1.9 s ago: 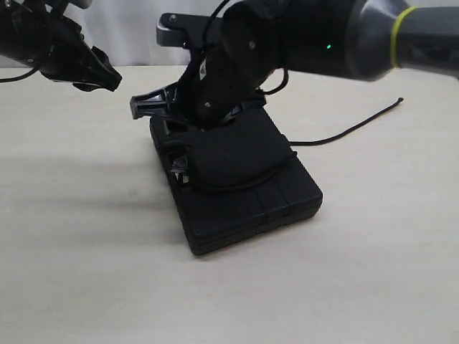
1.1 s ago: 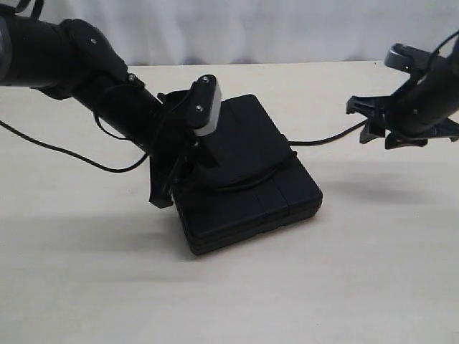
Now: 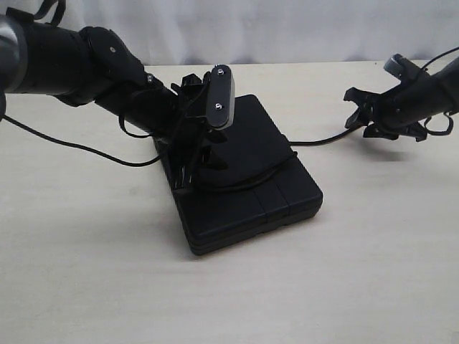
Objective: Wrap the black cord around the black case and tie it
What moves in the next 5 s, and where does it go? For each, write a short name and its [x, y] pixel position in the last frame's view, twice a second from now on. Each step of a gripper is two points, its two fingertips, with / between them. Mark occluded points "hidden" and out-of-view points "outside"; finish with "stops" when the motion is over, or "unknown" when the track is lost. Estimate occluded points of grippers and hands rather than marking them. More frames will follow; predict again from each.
black cord: [276, 163] [276, 163] [276, 163] [276, 163] [273, 163] [267, 163] [268, 162] [268, 161] [267, 158] [265, 155] [264, 150]
robot's left gripper: [225, 140]/[223, 168] [225, 140]/[223, 168] [225, 139]/[223, 167] [225, 139]/[223, 167] [225, 139]/[223, 167] [225, 139]/[223, 167] [232, 169]/[227, 197] [250, 171]/[246, 200] [247, 152]/[246, 180] [245, 152]/[247, 178] [239, 142]/[239, 142]
robot's right gripper: [343, 123]/[361, 133] [329, 128]/[349, 135] [338, 136]/[349, 139] [325, 131]/[342, 138] [327, 139]/[329, 139] [310, 137]/[312, 137] [320, 136]/[323, 136] [325, 143]/[328, 142] stops

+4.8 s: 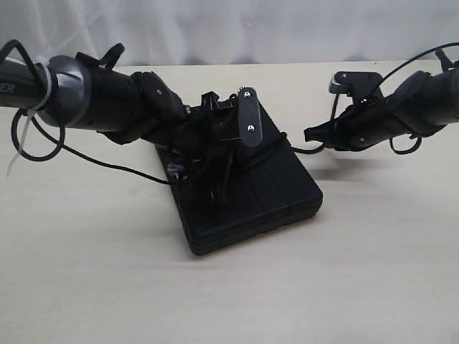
black cord: [265, 152] [264, 148] [263, 146] [263, 146] [262, 144] [262, 144] [264, 149] [264, 149] [265, 148] [267, 146] [270, 143]
robot's left gripper: [244, 161]/[244, 161] [239, 123]/[239, 123] [244, 145]/[244, 146] [244, 171]/[239, 195] [232, 161]/[229, 182] [230, 166]/[230, 166] [242, 146]/[242, 151] [267, 138]/[274, 157] [255, 150]/[261, 166] [256, 153]/[256, 154] [262, 142]/[263, 143]
robot's right gripper: [325, 144]/[327, 144] [324, 143]/[326, 143] [317, 125]/[319, 125] [315, 129]/[318, 129] [315, 130]/[317, 130] stops

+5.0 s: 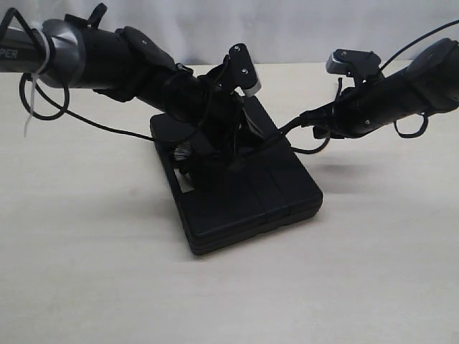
black cord: [270, 143] [267, 137] [264, 131] [263, 129] [261, 128] [260, 128] [259, 128] [256, 127] [256, 126] [247, 120] [236, 114]
robot's left gripper: [262, 142]/[263, 143] [252, 125]/[253, 126] [265, 122]/[265, 123] [262, 119]/[263, 120] [256, 117]/[257, 118] [255, 116]/[255, 116] [255, 116]/[255, 116] [254, 116]/[255, 117] [252, 113]/[253, 114] [242, 101]/[243, 102] [220, 82]/[221, 83]
robot's right gripper: [313, 134]/[315, 134] [268, 131]/[270, 131] [262, 116]/[263, 117] [274, 122]/[276, 122] [334, 103]/[355, 104] [337, 114]/[356, 116] [322, 122]/[341, 123] [306, 123]/[308, 123] [319, 133]/[322, 132] [304, 125]/[306, 123] [279, 122]/[280, 119]

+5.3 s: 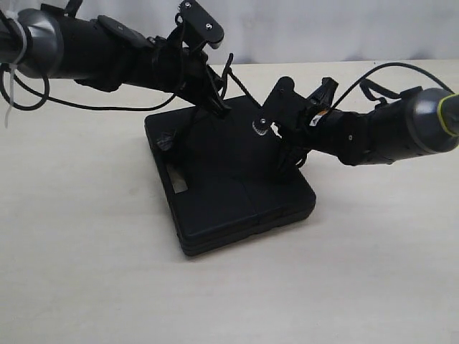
black cord: [235, 114] [232, 115] [240, 123] [244, 136] [244, 137] [244, 138] [244, 138] [244, 138] [244, 137] [246, 131] [249, 125]
robot's left gripper: [220, 82]/[221, 83] [216, 84]/[217, 84] [237, 95]/[238, 96] [264, 127]/[265, 128] [262, 116]/[267, 139] [224, 53]/[244, 75] [229, 79]/[248, 100] [226, 71]/[228, 103] [227, 91]/[227, 98] [219, 76]/[220, 77] [222, 65]/[223, 67]
robot's right gripper: [276, 126]/[278, 124] [276, 123]/[277, 121] [275, 123]/[276, 120] [274, 119]/[276, 117] [274, 119]/[276, 117] [274, 117]/[276, 115] [274, 117]/[276, 115] [274, 117]/[276, 115] [274, 117]/[276, 115] [270, 118]/[280, 103] [271, 100]/[293, 75]

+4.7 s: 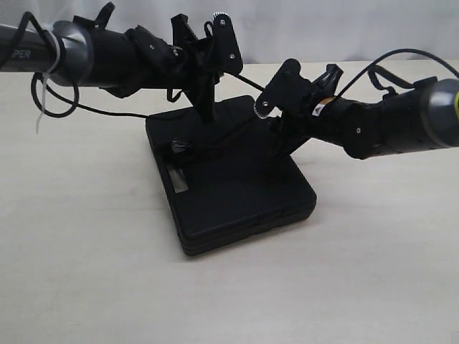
black case: [227, 173] [227, 173] [227, 173] [227, 173] [227, 173] [227, 173] [227, 173] [229, 174] [241, 178] [247, 180] [247, 180]
black cord: [247, 128] [251, 123] [253, 127] [255, 134] [259, 136] [261, 134] [266, 132] [281, 130] [291, 128] [297, 126] [299, 126]
robot's left gripper: [219, 72]/[220, 73] [227, 63]/[227, 65] [247, 65]/[247, 66] [250, 59]/[250, 61] [251, 61]/[251, 62] [252, 63]/[252, 64] [253, 40]/[262, 86] [267, 118]/[264, 155] [252, 142]/[252, 142] [266, 131]/[267, 151] [245, 140]/[245, 141]
robot's right gripper: [267, 123]/[284, 98] [272, 71]/[299, 51] [259, 99]/[284, 83] [273, 126]/[295, 109] [275, 94]/[300, 77] [287, 84]/[290, 82] [301, 79]/[304, 78] [334, 79]/[337, 79] [343, 61]/[346, 61] [342, 54]/[345, 54] [353, 69]/[356, 69]

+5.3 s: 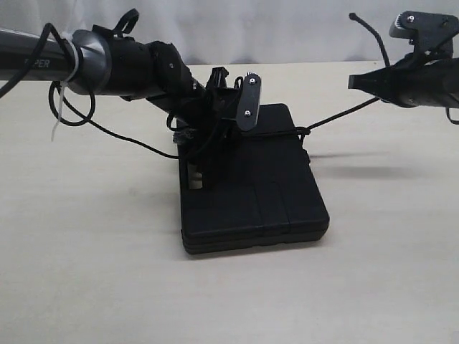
black cord: [303, 128] [305, 131] [307, 132] [307, 135] [306, 137] [299, 137] [291, 136] stops
robot's left gripper: [237, 139]/[236, 141] [230, 144]/[230, 145] [230, 147]/[230, 148] [230, 137]/[229, 147] [228, 100]/[226, 128] [229, 100]/[227, 128] [229, 100]/[227, 128] [231, 100]/[229, 128] [231, 100]/[230, 128] [231, 99]/[230, 128] [253, 103]/[253, 131]
robot's right gripper: [377, 86]/[380, 87] [378, 118]/[380, 118] [382, 120]/[385, 120] [388, 120]/[394, 120] [388, 97]/[415, 95] [326, 158]/[340, 138] [323, 140]/[337, 120] [328, 146]/[337, 122] [313, 144]/[320, 120] [316, 138]/[317, 133] [323, 136]/[323, 133]

